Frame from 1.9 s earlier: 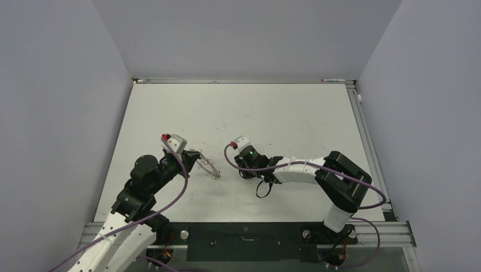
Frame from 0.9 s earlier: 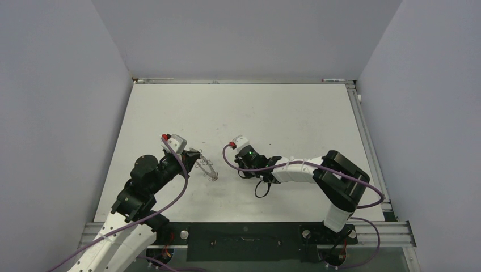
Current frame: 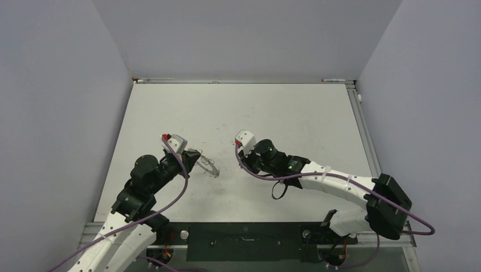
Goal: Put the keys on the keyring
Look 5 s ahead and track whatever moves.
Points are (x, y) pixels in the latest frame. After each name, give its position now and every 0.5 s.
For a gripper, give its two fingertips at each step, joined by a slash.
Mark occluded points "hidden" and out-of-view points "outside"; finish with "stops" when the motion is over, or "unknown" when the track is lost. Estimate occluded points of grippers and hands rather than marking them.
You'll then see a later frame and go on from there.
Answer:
large metal keyring disc: (207, 165) (213, 168) (218, 172) (221, 174) (220, 174) (219, 174) (218, 174) (217, 173) (218, 174) stops
blue-headed key: (241, 165) (238, 165) (234, 165) (227, 168) (223, 169) (221, 168) (220, 169) (219, 170) (219, 167) stops
robot's left gripper: (199, 153)/(200, 154) (204, 155)/(205, 156) (211, 159)/(212, 160) (214, 162)/(215, 163) stops
robot's right gripper: (241, 163)/(243, 161) (235, 161)/(236, 159) (234, 161)/(235, 159) (225, 165)/(226, 163) (223, 167)/(223, 164) (221, 165)/(221, 162) (219, 164)/(220, 161) (218, 164)/(218, 162) (218, 163)/(219, 161) (220, 160)/(221, 158) (220, 161)/(221, 158)

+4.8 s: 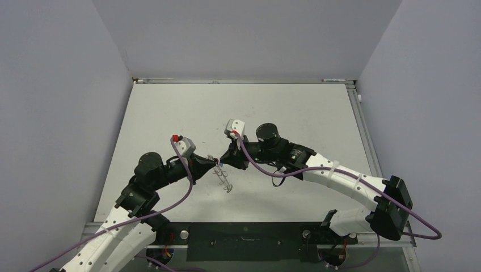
large metal keyring disc: (220, 174) (222, 176) (220, 175) (219, 176) (220, 178) (220, 178) (220, 179) (220, 179) (221, 179) (223, 179) (226, 181)
robot's right gripper: (220, 160)/(221, 158) (219, 162)/(222, 156) (226, 162)/(230, 150) (225, 172)/(226, 159) (223, 173)/(222, 163) (221, 168)/(221, 162) (220, 170)/(219, 165) (219, 170)/(219, 166) (219, 170)/(219, 167) (222, 170)/(222, 167) (225, 164)/(225, 162)

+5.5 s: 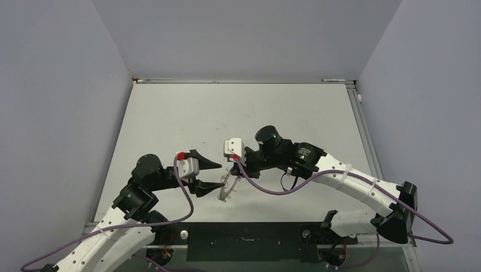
large metal keyring disc: (229, 184) (225, 187) (225, 192) (223, 195) (222, 201) (226, 206) (231, 209) stops
blue-headed key: (239, 177) (238, 184) (238, 187) (237, 189) (236, 197) (246, 206) (256, 211) hidden hidden hidden hidden
robot's left gripper: (222, 166)/(225, 183) (226, 173)/(227, 184) (227, 176)/(228, 184) (228, 180)/(228, 183) (226, 181)/(226, 183) (223, 170)/(224, 172) (225, 174)/(225, 175) (215, 170)/(216, 171) (211, 167)/(213, 168) stops
robot's right gripper: (231, 174)/(231, 171) (231, 181)/(230, 179) (230, 185)/(230, 182) (230, 186)/(230, 184) (231, 188)/(229, 171) (236, 168)/(243, 152) (248, 178)/(259, 170) (245, 218)/(250, 210) stops

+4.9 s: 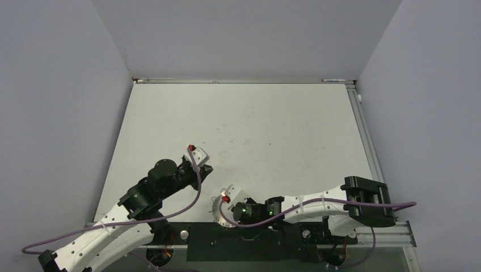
robot's right gripper: (245, 216)/(248, 212) (245, 216)/(247, 213) (244, 207)/(245, 206) (242, 202)/(245, 200) (244, 215)/(250, 209) (244, 216)/(250, 210) (245, 215)/(249, 210) (244, 215)/(249, 210) (247, 212)/(250, 209) (248, 210)/(249, 209) (247, 201)/(249, 199)

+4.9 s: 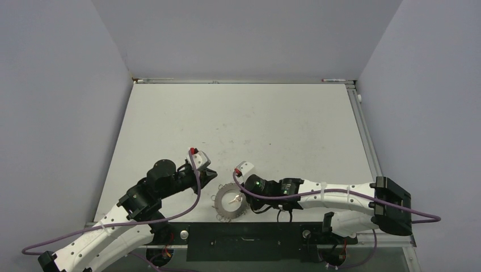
large metal keyring disc: (231, 201) (232, 198) (235, 195) (238, 192) (239, 191) (238, 191) (239, 191) (241, 190) (242, 186) (243, 178) (244, 171)
blue-headed key: hidden hidden hidden hidden hidden hidden hidden hidden (246, 183) (245, 175) (244, 168)
black-headed key: (235, 200) hidden hidden hidden hidden (252, 190) (254, 192) (256, 191) (256, 190) hidden hidden
robot's left gripper: (216, 173)/(217, 174) (224, 181)/(224, 183) (228, 182)/(230, 189) (232, 180)/(232, 195) (237, 175)/(237, 184) (242, 176)/(241, 183) (243, 178)/(242, 183) (243, 181)/(242, 183) (243, 177)/(243, 178) (242, 167)/(242, 168) (236, 155)/(236, 157)
robot's right gripper: (247, 201)/(249, 199) (242, 194)/(243, 193) (242, 186)/(243, 185) (242, 184)/(243, 182) (242, 181)/(243, 180) (242, 181)/(243, 180) (242, 182)/(243, 180) (242, 182)/(243, 180) (242, 180)/(243, 178) (242, 169)/(248, 158) (241, 160)/(247, 145)

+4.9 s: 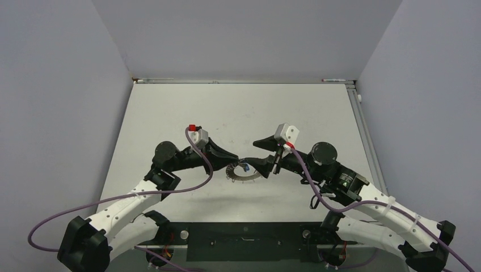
large metal keyring disc: (244, 171) (242, 171) (240, 171) (238, 171) (237, 166) (239, 162) (241, 162) (242, 170) (242, 180) (242, 183) (243, 184)
robot's left gripper: (238, 157)/(238, 158) (233, 154)/(233, 156) (232, 154)/(232, 156) (231, 154)/(231, 156) (230, 154)/(231, 155) (227, 151)/(228, 156) (219, 147)/(224, 163) (227, 169)/(227, 182) (228, 169)/(228, 180) (229, 172)/(228, 177) (229, 176)/(229, 177)
robot's right gripper: (245, 159)/(252, 143) (236, 165)/(239, 152) (232, 164)/(235, 149) (231, 165)/(234, 149) (234, 163)/(235, 159) (235, 160)/(236, 157) (236, 158)/(237, 154) (236, 176)/(237, 173) (234, 180)/(235, 176) (234, 183)/(234, 180) (235, 184)/(235, 181)

